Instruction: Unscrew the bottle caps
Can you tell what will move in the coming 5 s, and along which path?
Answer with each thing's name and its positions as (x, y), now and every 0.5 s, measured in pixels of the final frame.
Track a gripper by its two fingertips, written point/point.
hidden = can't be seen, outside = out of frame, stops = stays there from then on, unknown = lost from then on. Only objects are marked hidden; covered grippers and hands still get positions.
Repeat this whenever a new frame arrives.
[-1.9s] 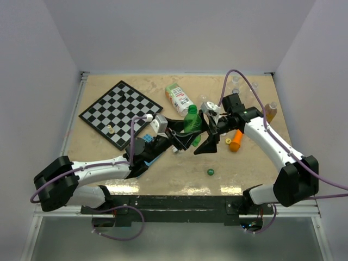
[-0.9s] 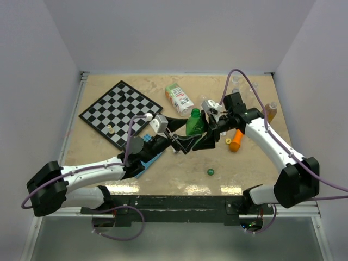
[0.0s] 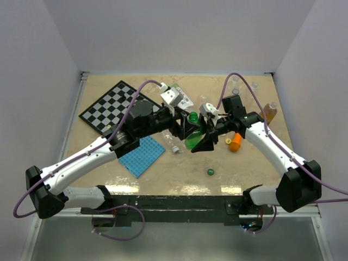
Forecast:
green plastic bottle: (193, 132) (192, 131) (192, 132) (187, 136) (182, 140) (162, 142) (143, 144) (126, 146) hidden hidden hidden
robot's left gripper: (189, 114)/(200, 126) (191, 113)/(200, 124) (192, 114)/(199, 122) (193, 116)/(197, 121) (182, 123)/(186, 129) (160, 125)/(165, 129) (130, 128)/(137, 129) (114, 133)/(121, 131) (102, 135)/(108, 132) (96, 137)/(102, 133) (96, 137)/(102, 133)
robot's right gripper: (191, 150)/(187, 139) (191, 149)/(187, 138) (190, 150)/(186, 140) (190, 151)/(186, 140) (193, 156)/(188, 137) (202, 149)/(202, 128) stops

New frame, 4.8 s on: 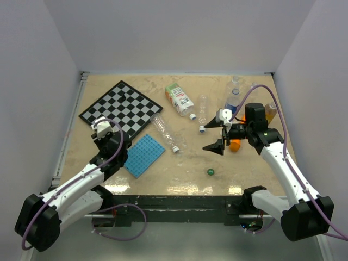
robot's left gripper: (96, 136)/(102, 133) (94, 138)/(102, 133) (92, 141)/(107, 132) (90, 138)/(109, 127) (96, 125)/(117, 116) (119, 112)/(141, 115) (129, 117)/(148, 127) (122, 116)/(142, 126) stops
robot's right gripper: (203, 148)/(204, 127) (203, 148)/(204, 127) (203, 148)/(204, 127) (203, 148)/(204, 127) (203, 148)/(204, 127) (205, 147)/(207, 127) (213, 164)/(208, 148) (211, 173)/(204, 160) (214, 173)/(207, 161) (211, 176)/(204, 168) (212, 173)/(207, 167)

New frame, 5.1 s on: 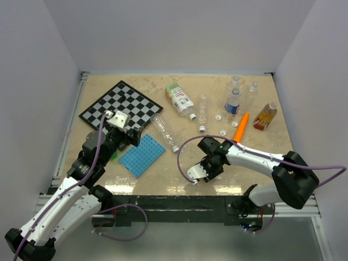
robot's left gripper: (122, 116)/(142, 126) (120, 116)/(141, 125) (111, 115)/(133, 122) (108, 115)/(131, 121) (108, 116)/(130, 121) (107, 116)/(129, 121) (115, 116)/(137, 124) (128, 120)/(147, 130) (125, 118)/(144, 128) (121, 117)/(141, 126) (121, 117)/(141, 127)
robot's right gripper: (212, 173)/(208, 167) (204, 165)/(201, 161) (158, 179)/(154, 175) (145, 182)/(141, 178) (149, 180)/(143, 173) (158, 181)/(150, 171) (184, 153)/(180, 141) (196, 148)/(199, 127) (166, 141)/(175, 127) (160, 136)/(173, 126) (163, 141)/(174, 133)

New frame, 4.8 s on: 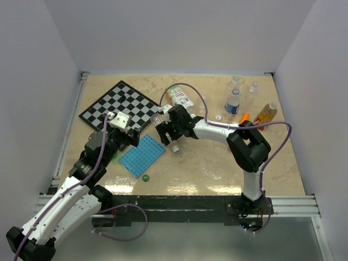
clear bottle with white cap: (165, 133) (166, 131) (167, 120) (174, 133) (176, 143) (176, 149) (178, 145) (177, 138) (171, 136) stops
robot's left gripper: (121, 117)/(141, 127) (121, 117)/(141, 127) (122, 117)/(141, 127) (131, 116)/(149, 125) (165, 132)/(174, 142) (182, 152)/(186, 158) (182, 152)/(185, 157) (169, 141)/(173, 149) (163, 141)/(167, 149) stops
robot's right gripper: (163, 141)/(174, 132) (164, 140)/(173, 133) (167, 131)/(175, 121) (181, 139)/(183, 126) (196, 148)/(191, 134) (193, 152)/(187, 140) (196, 155)/(190, 137) (203, 130)/(211, 106) (189, 137)/(190, 113) (188, 136)/(191, 115) (189, 134)/(192, 114)

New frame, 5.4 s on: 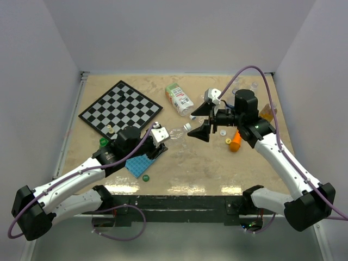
clear bottle with white cap: (170, 135) (170, 135) (170, 135) (170, 135) (170, 135) (170, 135) (169, 135) (169, 137) (170, 140) (168, 144) (166, 147)
robot's left gripper: (163, 139)/(167, 148) (163, 139)/(167, 148) (163, 139)/(167, 148) (163, 140)/(167, 148) (163, 140)/(167, 148) (163, 139)/(167, 147) (163, 138)/(168, 147) (163, 138)/(168, 147) (160, 134)/(170, 151) (162, 136)/(171, 153) (167, 142)/(172, 154)
robot's right gripper: (188, 133)/(191, 114) (187, 133)/(191, 115) (186, 132)/(190, 115) (184, 131)/(188, 116) (183, 130)/(187, 117) (188, 129)/(190, 121) (188, 128)/(189, 123) (188, 127)/(189, 124) (189, 130)/(189, 126) (187, 133)/(187, 128) (185, 135)/(185, 130)

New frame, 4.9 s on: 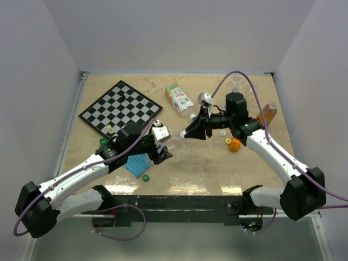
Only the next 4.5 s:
robot's left gripper: (166, 140)/(172, 155) (169, 146)/(172, 154) (170, 149)/(172, 158) (171, 147)/(173, 156) stops
robot's right gripper: (185, 135)/(185, 130) (188, 140)/(186, 133) (189, 144)/(187, 137) (190, 143)/(188, 134) (193, 142)/(193, 124) (201, 140)/(203, 120) (198, 135)/(202, 121) (190, 138)/(193, 129) (187, 140)/(189, 133) (188, 139)/(188, 136)

